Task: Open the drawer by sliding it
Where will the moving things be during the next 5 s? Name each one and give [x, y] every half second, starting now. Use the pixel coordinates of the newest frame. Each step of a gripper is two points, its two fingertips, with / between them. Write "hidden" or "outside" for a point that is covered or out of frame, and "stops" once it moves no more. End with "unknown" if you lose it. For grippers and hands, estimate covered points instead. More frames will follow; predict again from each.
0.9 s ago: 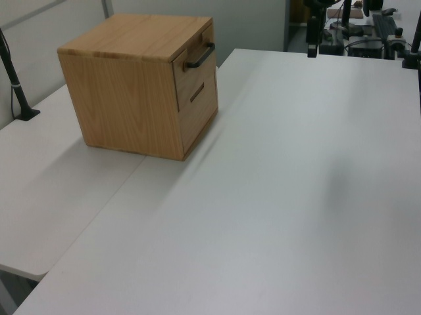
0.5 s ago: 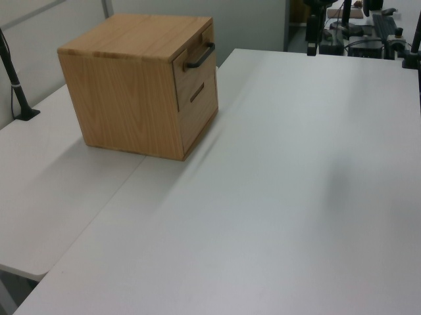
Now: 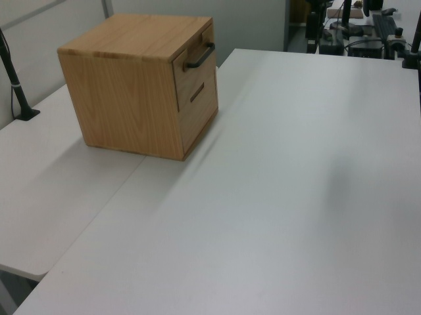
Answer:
wooden drawer with black handle: [195, 66] [195, 66] [195, 66] [195, 66] [195, 66] [195, 66] [194, 66] [193, 66] [193, 66] [195, 66] [206, 69]
gripper: [318, 39]/[311, 53] [321, 43]/[303, 55] [293, 54]/[262, 54] [254, 57]/[227, 41] [225, 62]/[204, 39] [209, 65]/[196, 48] [202, 62]/[198, 58] [203, 61]/[199, 54] [204, 59]/[201, 55] [205, 59]/[202, 55] [224, 61]/[221, 57]

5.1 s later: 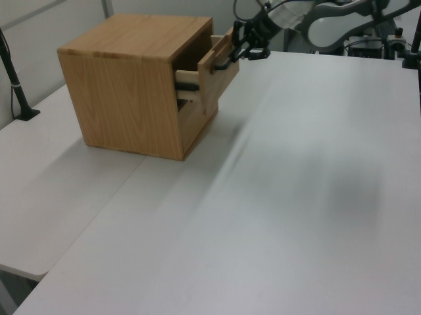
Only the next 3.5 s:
wooden drawer with black handle: [210, 70] [220, 72] stops
gripper: [234, 61]/[230, 57] [256, 55]/[252, 51] [272, 52]/[264, 44] [302, 42]/[274, 26] [323, 42]/[295, 46] [343, 44]/[338, 60] [331, 47]/[329, 65] [324, 45]/[322, 63]

